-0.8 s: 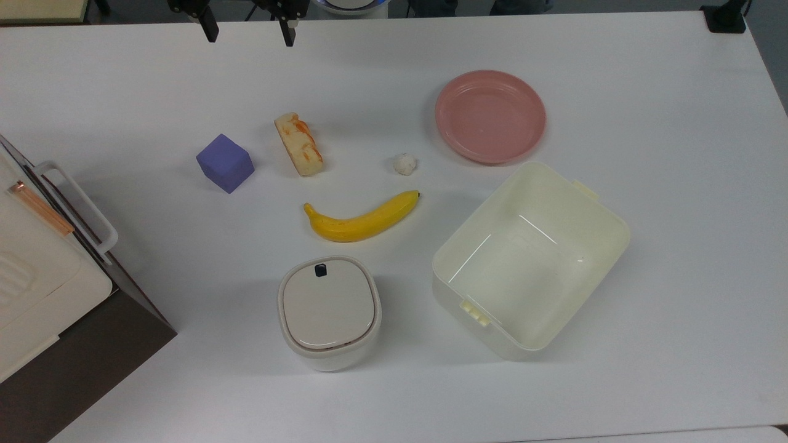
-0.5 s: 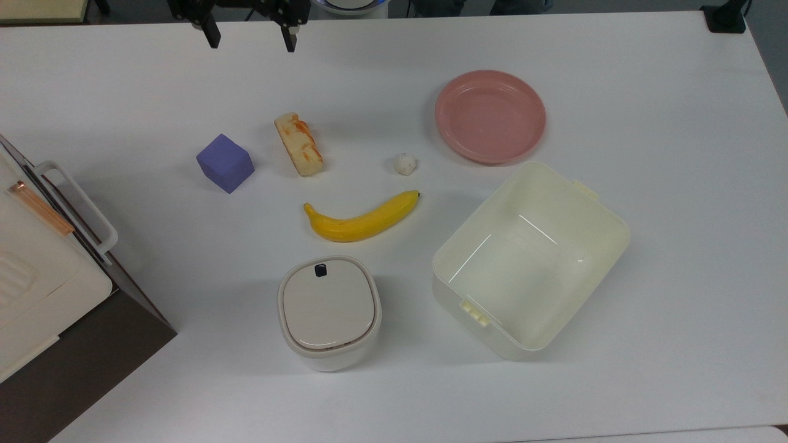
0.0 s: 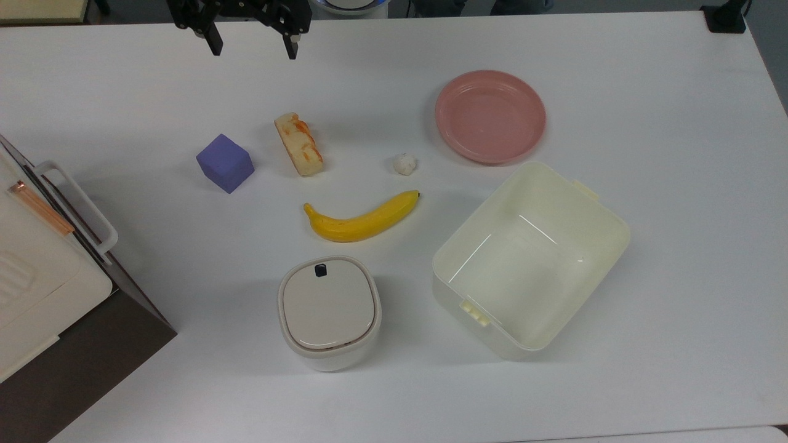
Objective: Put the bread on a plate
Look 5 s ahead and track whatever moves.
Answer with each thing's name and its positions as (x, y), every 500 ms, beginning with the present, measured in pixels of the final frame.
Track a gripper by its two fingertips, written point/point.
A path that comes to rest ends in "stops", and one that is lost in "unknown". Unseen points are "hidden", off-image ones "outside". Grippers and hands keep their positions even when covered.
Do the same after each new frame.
gripper: (222, 49)/(291, 53) (222, 50)/(290, 53) (222, 50)/(290, 54) (223, 53)/(291, 56) (225, 57)/(291, 57) (245, 69)/(304, 66) (238, 81)/(297, 77) (234, 114)/(290, 108) (247, 128)/(298, 118) (274, 128)/(287, 126) (281, 122)/(284, 122)

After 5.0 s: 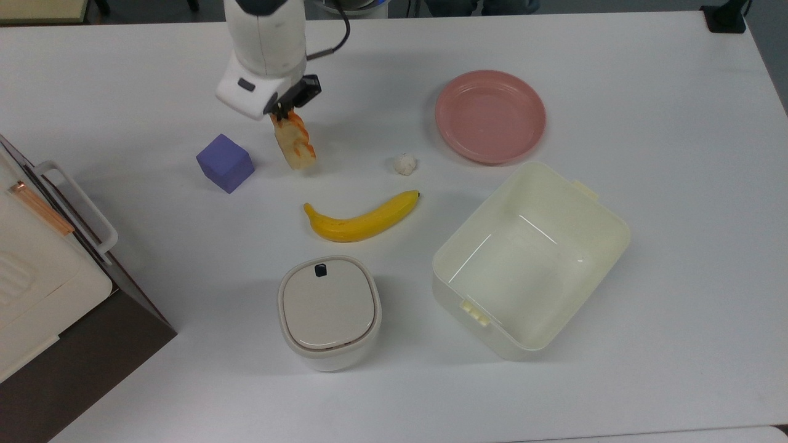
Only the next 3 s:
toasted bread slice: (293, 139) (369, 111) (447, 89) (503, 83) (515, 101) stops
gripper: (280, 118)/(283, 117) (354, 87)/(357, 86) (434, 67)/(436, 65) (495, 49)/(497, 48) (503, 81)/(505, 80) (484, 92)/(502, 86) (358, 119)/(409, 110)

